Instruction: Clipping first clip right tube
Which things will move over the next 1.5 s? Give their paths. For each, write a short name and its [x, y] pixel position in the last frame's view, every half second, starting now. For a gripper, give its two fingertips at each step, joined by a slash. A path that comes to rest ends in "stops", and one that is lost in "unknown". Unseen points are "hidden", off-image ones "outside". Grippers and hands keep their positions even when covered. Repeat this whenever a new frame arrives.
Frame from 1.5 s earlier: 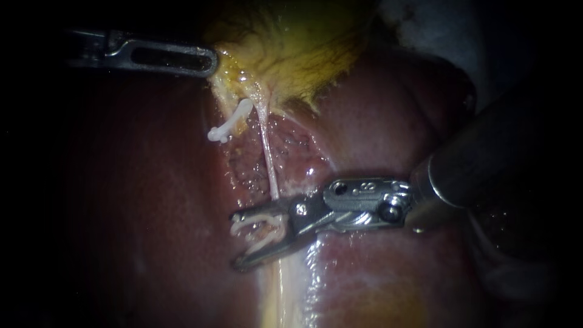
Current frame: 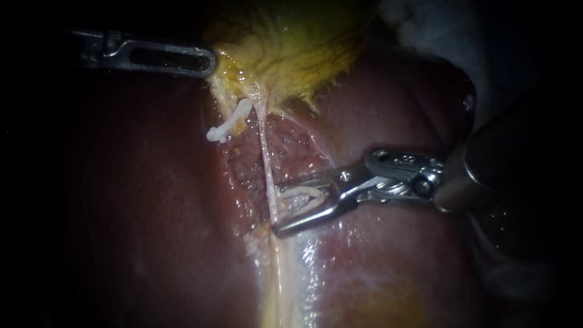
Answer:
white plastic surgical clip: [297, 204] [282, 220] [267, 236] [261, 239]
right gripper: [272, 190]/[274, 231] [256, 209]/[263, 249] [240, 228]/[251, 266] [235, 239]/[241, 261]

